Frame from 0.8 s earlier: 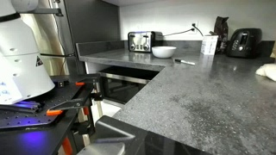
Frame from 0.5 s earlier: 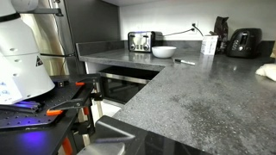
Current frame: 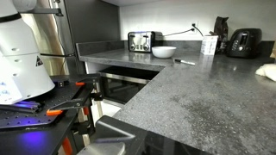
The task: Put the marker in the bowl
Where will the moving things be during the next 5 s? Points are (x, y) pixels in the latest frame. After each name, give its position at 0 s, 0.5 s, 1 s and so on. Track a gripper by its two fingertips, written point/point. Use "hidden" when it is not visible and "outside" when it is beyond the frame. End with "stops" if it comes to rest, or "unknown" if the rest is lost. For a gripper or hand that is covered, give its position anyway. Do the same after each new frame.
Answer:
white marker with black cap: (185, 62) (185, 62) (185, 62) (185, 62) (185, 62) (185, 62) (185, 62) (185, 62) (185, 62) (186, 61) (188, 53)
gripper: outside (194, 2)/(168, 7) (190, 23)/(171, 25) (186, 26)/(171, 28) (184, 31)/(170, 33) (180, 47)/(168, 49) (183, 54)/(172, 56) (183, 57)/(175, 59) (183, 60)/(175, 61) (181, 61)/(179, 61) (183, 53)/(181, 54)

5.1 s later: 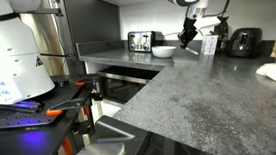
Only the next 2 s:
white marker with black cap: (189, 50) (183, 42) (169, 36) (159, 40) hidden
gripper: (184, 47)/(183, 48) (181, 36)/(180, 37) (166, 29)/(164, 30) (156, 34)/(155, 34) (160, 35)/(157, 36)

